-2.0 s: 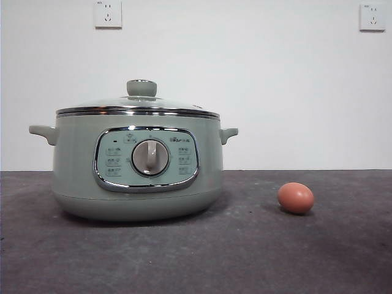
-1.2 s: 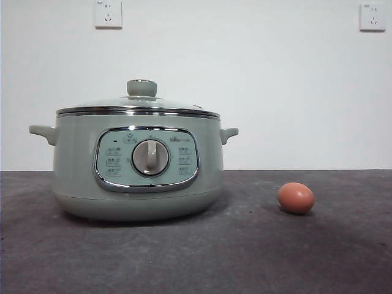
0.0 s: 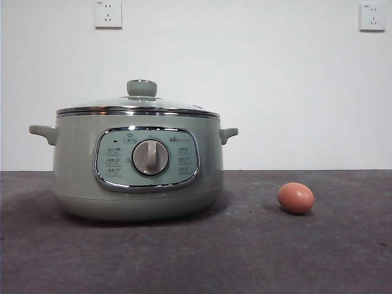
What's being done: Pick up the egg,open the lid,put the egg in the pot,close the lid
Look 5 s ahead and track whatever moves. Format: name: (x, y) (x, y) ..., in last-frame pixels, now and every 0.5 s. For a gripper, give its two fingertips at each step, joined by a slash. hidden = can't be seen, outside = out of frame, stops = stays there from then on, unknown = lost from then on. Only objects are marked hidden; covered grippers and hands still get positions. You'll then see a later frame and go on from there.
glass pot lid with knob: (138, 105) (138, 105) (138, 105) (138, 105) (138, 105) (138, 105) (138, 105) (139, 105) (118, 51) (72, 0) hidden
left gripper: outside outside outside (99, 29)/(138, 5) (120, 93)/(159, 81) (126, 93)/(163, 83) (130, 90)/(153, 87) (130, 91)/(153, 86) (129, 56)/(153, 51) outside outside
right gripper: outside outside outside outside outside outside outside outside outside (305, 92)/(356, 114) (283, 166)/(330, 174)

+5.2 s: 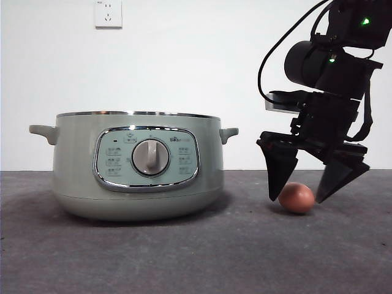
glass pot lid with knob: hidden hidden hidden hidden hidden hidden hidden (101, 42) (130, 91) (136, 101) (138, 103)
brown egg: (296, 198) (284, 158) (220, 88) (153, 92) hidden hidden hidden hidden hidden hidden hidden
left gripper: outside outside outside outside outside outside outside outside (123, 73)/(146, 70) (128, 87)/(151, 84) (131, 88)/(153, 85)
right gripper: (273, 200)/(318, 202) (268, 158)/(298, 155) (207, 85)/(233, 86) (136, 108)/(163, 112) (130, 161)/(157, 164) (141, 38)/(182, 54) outside outside outside outside outside

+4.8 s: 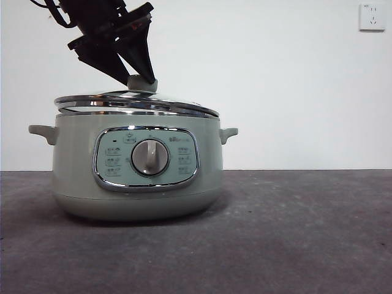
left gripper: (130, 86)/(153, 83) (131, 91)/(154, 88) (118, 82)/(148, 76) (73, 11)/(110, 1) outside outside outside outside outside outside outside

